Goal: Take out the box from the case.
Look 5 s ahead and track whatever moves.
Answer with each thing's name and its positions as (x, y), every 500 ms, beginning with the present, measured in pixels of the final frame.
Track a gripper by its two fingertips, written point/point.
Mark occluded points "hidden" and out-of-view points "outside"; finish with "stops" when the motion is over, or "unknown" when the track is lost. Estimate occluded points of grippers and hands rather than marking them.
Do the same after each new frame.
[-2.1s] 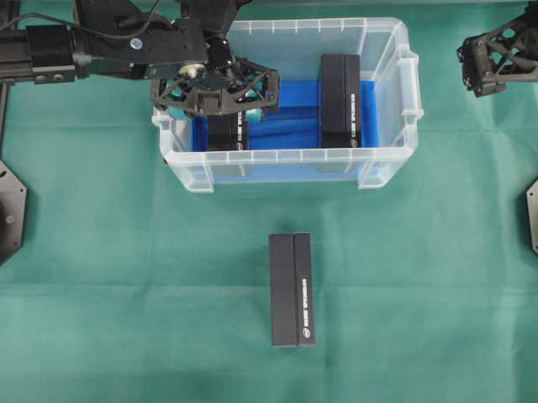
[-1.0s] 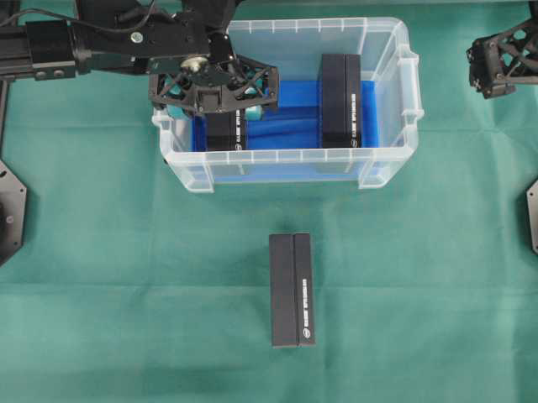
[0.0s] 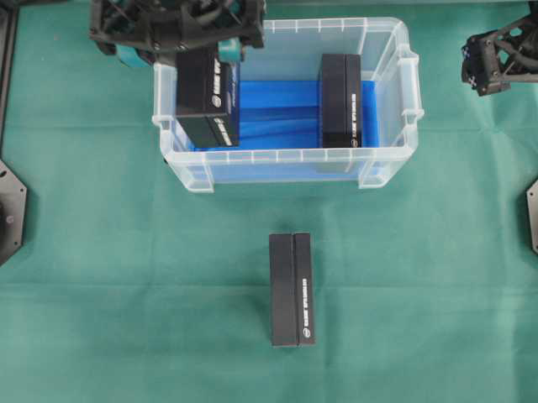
black box: (208, 86) (204, 84) (200, 81) (198, 79) (198, 81) (200, 117) (197, 175) (189, 225) (181, 253) (181, 255) (189, 266)
left gripper: (168, 62)/(230, 55) (164, 58)/(228, 51) (159, 53)/(225, 46) (156, 50)/(224, 43) (157, 52)/(224, 45) (159, 94)/(226, 89) (158, 168)/(224, 165) (153, 230)/(219, 229) (146, 259)/(212, 260) (149, 260)/(212, 262) (161, 270)/(216, 272)

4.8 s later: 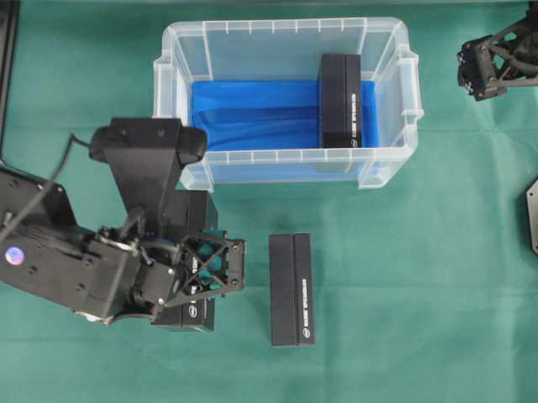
black box: (187, 261) (193, 274) (196, 280) (200, 283) (205, 285) stops
left gripper: (157, 266)/(214, 269) (167, 275)/(219, 279) (171, 281)/(220, 285) (176, 284)/(225, 288) (176, 288)/(233, 293) (173, 288)/(233, 293) (171, 286)/(231, 291) (173, 259)/(212, 288) (174, 230)/(172, 295) (124, 224)/(116, 289) (84, 195)/(77, 255)

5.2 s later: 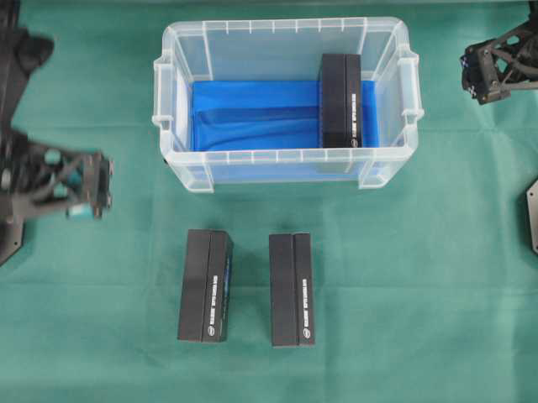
left gripper: (87, 160)/(82, 213) (71, 56)/(69, 105) (64, 42)/(63, 91) (62, 33)/(63, 82) (68, 31)/(70, 80) (71, 30)/(74, 79) stops
right gripper: (464, 61)/(472, 91) (467, 62)/(474, 92) (467, 62)/(474, 92) (451, 59)/(458, 89) (397, 62)/(420, 82) (324, 77)/(383, 74) (310, 79)/(374, 77) (310, 80)/(374, 78) (309, 84)/(373, 82) (308, 88)/(372, 86) (309, 93)/(372, 90)

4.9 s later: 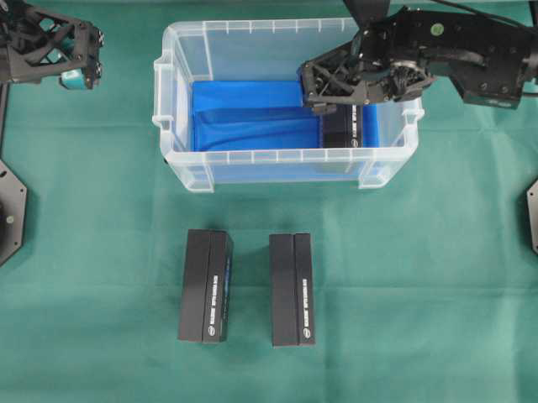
black box: (340, 106) (340, 106) (340, 106) (341, 106) (343, 105) (345, 105) (344, 102) (350, 93) (359, 82) (369, 71) (374, 67)
left gripper: (73, 33)/(75, 81) (74, 35)/(75, 84) (75, 38)/(75, 87) (76, 40)/(76, 89) (75, 43)/(75, 91) stops
right gripper: (309, 92)/(372, 89) (307, 97)/(370, 95) (308, 100)/(370, 98) (312, 102)/(368, 100) (319, 102)/(367, 101) (322, 102)/(367, 101) (321, 97)/(368, 96) (325, 83)/(376, 80) (333, 63)/(388, 60) (341, 46)/(401, 42) (344, 39)/(408, 36)

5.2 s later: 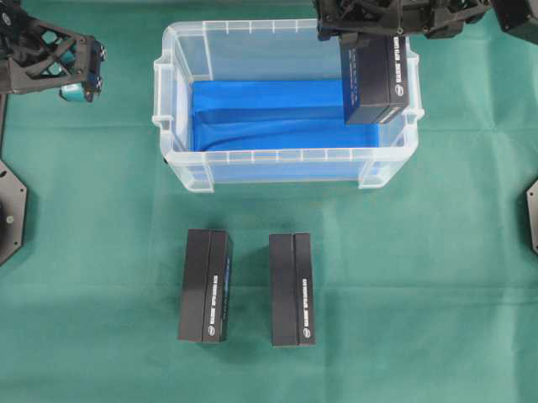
black box: (375, 67) (375, 67) (373, 70) (372, 121) (371, 173) (373, 213) (376, 246) (380, 278) (376, 282) (372, 284) (368, 289)
right gripper: (345, 39)/(409, 36) (345, 39)/(409, 36) (343, 43)/(407, 39) (341, 105)/(407, 101) (339, 167)/(408, 164) (340, 213)/(409, 209) (344, 248)/(412, 244) (347, 283)/(415, 279) (347, 285)/(407, 281) (345, 284)/(400, 281) (341, 288)/(395, 285)

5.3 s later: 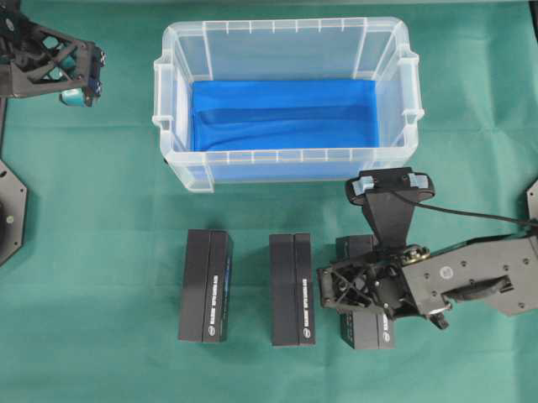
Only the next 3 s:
right gripper: (339, 290)/(392, 288) (337, 286)/(393, 283) (334, 283)/(398, 280) (339, 270)/(403, 268) (362, 251)/(402, 262) (419, 226)/(424, 259) (463, 216)/(468, 249)

